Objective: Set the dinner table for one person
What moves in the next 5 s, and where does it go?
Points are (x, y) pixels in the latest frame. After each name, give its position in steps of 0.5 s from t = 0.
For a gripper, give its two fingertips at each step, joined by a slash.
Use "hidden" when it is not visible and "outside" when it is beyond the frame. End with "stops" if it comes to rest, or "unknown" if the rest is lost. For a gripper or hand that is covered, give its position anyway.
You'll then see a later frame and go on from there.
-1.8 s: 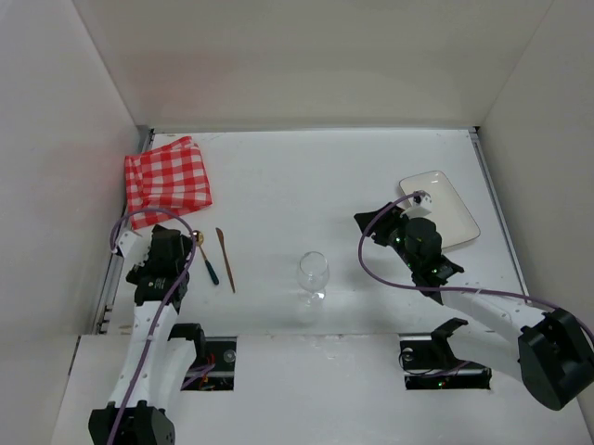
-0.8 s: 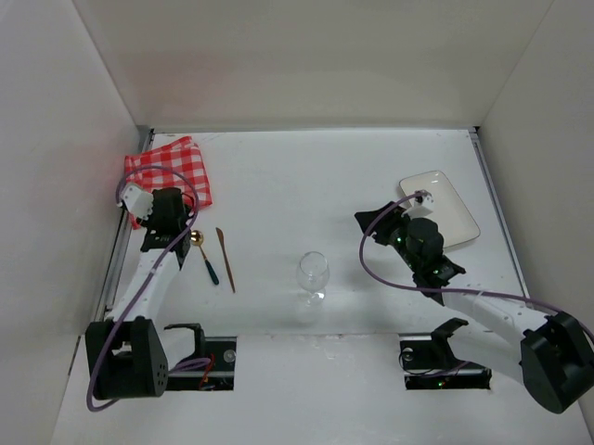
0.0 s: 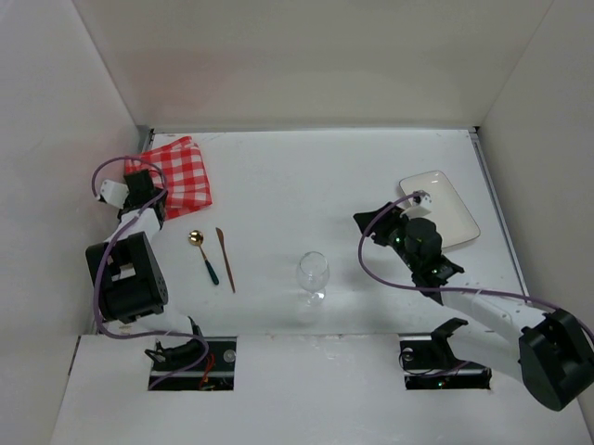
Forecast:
red checkered cloth: (168, 182) (168, 182) (176, 177) (234, 171) (263, 176) (266, 177) (266, 177) (278, 175) (303, 180) (313, 188) (313, 188)
robot's left gripper: (152, 213)/(157, 199) (152, 205)/(154, 199) (191, 153)/(191, 153) (310, 152)/(312, 152) (284, 141)/(301, 141) (192, 186)/(202, 179) (195, 200)/(200, 195) (203, 183)/(208, 179) (243, 163)/(248, 159) (250, 170)/(255, 167) (258, 203)/(258, 203)
robot's right gripper: (355, 214)/(367, 219) (352, 217)/(364, 222) (351, 218)/(363, 223) (358, 213)/(367, 217) (351, 216)/(365, 224) (338, 187)/(348, 198) (334, 187)/(341, 196) (340, 187)/(340, 187) (371, 207)/(371, 207) (377, 223)/(378, 224) (376, 220)/(376, 220)

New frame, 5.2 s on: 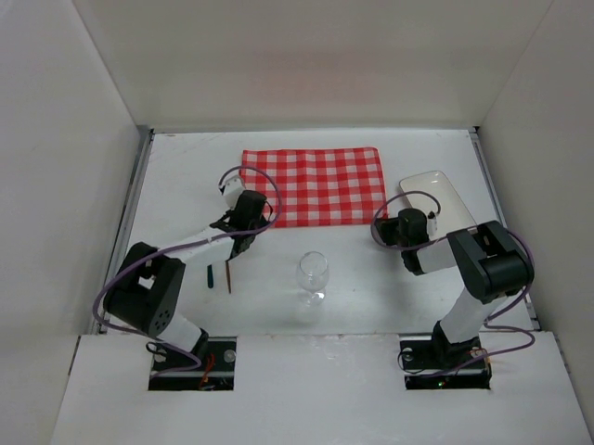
white rectangular plate: (440, 210) (440, 210) (440, 210) (440, 210) (440, 210) (440, 209) (441, 208) (441, 204) (441, 195) (445, 197) (446, 194)
robot's left gripper: (261, 220)/(261, 220) (271, 222)/(271, 222) (272, 213)/(272, 213) (265, 213)/(275, 208) (261, 226)/(272, 222) (261, 241)/(272, 237) stops
robot's right gripper: (376, 220)/(376, 220) (376, 220)/(376, 220) (375, 213)/(375, 213) (378, 198)/(379, 214) (396, 207)/(398, 222) (432, 223)/(431, 241) (453, 236)/(451, 248) (445, 227)/(443, 245) (449, 228)/(449, 230) (445, 223)/(443, 238) (440, 215)/(438, 226)

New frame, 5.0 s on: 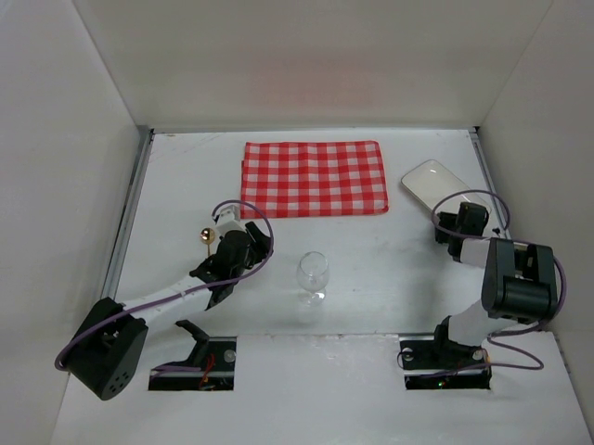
white rectangular plate: (446, 194) (433, 194) (433, 196) (431, 199) (432, 199) (440, 194) (429, 200) (389, 184) (337, 162) (312, 159) (302, 166)
robot's left gripper: (259, 245)/(270, 240) (259, 244)/(269, 239) (258, 244)/(269, 239) (257, 243)/(268, 238) (254, 243)/(265, 238) (254, 243)/(265, 238) (253, 242)/(264, 237) (245, 238)/(255, 232) (238, 240)/(248, 234) stops
robot's right gripper: (440, 215)/(438, 226) (441, 219)/(440, 222) (443, 220)/(442, 225) (444, 224)/(443, 226) (444, 224)/(443, 226) (456, 217)/(455, 219) (451, 218)/(451, 221) (411, 202)/(411, 205) (351, 176)/(351, 179) (329, 175)/(328, 178) (318, 181)/(318, 183)

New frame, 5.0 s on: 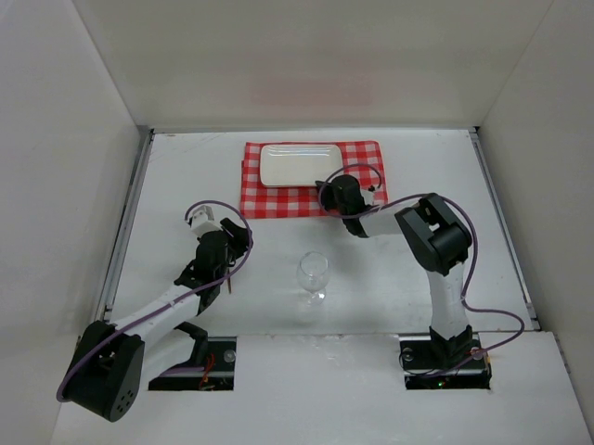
clear wine glass: (313, 277) (313, 277) (313, 277) (313, 277) (313, 277) (313, 277) (313, 277) (313, 277) (313, 277) (316, 267) (332, 213)
robot's right gripper: (318, 181)/(318, 183) (318, 183)/(318, 186) (318, 179)/(317, 188) (321, 171)/(319, 188) (336, 191)/(335, 206) (369, 183)/(370, 183) (322, 235)/(336, 229) (317, 251)/(330, 243) (316, 255)/(324, 249) (323, 255)/(324, 254) (359, 196)/(360, 195)

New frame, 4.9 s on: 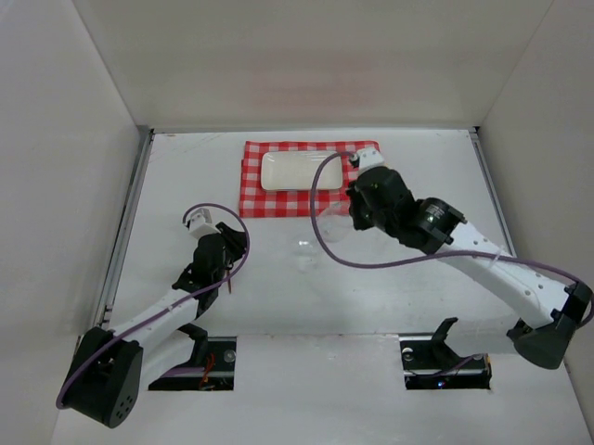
clear wine glass: (327, 227) (360, 142) (364, 133) stops
robot's left gripper: (240, 238)/(244, 234) (240, 239)/(246, 236) (244, 241)/(249, 237) (245, 242)/(250, 238) (245, 241)/(250, 238) (245, 242)/(250, 239) (245, 242)/(250, 239) (245, 242)/(250, 239) (242, 235)/(244, 234) (225, 237)/(228, 235) (218, 270)/(226, 266)
robot's right gripper: (352, 209)/(353, 208) (383, 127)/(384, 127) (384, 109)/(385, 109) (386, 119)/(387, 119) (384, 119)/(385, 119) (377, 115)/(390, 115) (376, 113)/(390, 113) (378, 103)/(392, 104) (347, 135)/(348, 135) (312, 245)/(314, 244) (340, 238)/(346, 236)

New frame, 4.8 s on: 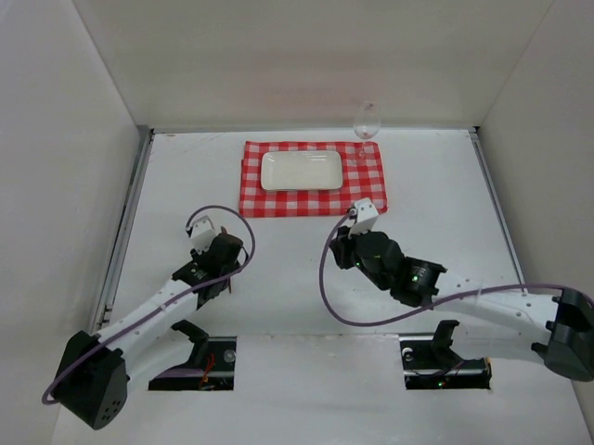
copper knife: (226, 261) (226, 261) (237, 251) (281, 218) (342, 181) (358, 173) (355, 175) stops
robot's left gripper: (220, 265)/(229, 260) (223, 273)/(229, 270) (228, 269)/(229, 269) (283, 226)/(284, 226) (352, 186)/(353, 185) (361, 178)/(361, 178) (354, 180)/(355, 180) (355, 183)/(357, 182) (353, 184)/(362, 182) (328, 156)/(333, 155) (206, 258)/(213, 255)
robot's right gripper: (329, 241)/(334, 239) (336, 238)/(342, 236) (337, 235)/(344, 233) (374, 224)/(379, 224) (396, 235)/(397, 235) (399, 238)/(400, 239) (398, 239)/(400, 240) (397, 240)/(400, 241) (396, 240)/(400, 242) (394, 240)/(400, 243) (390, 240)/(395, 242)

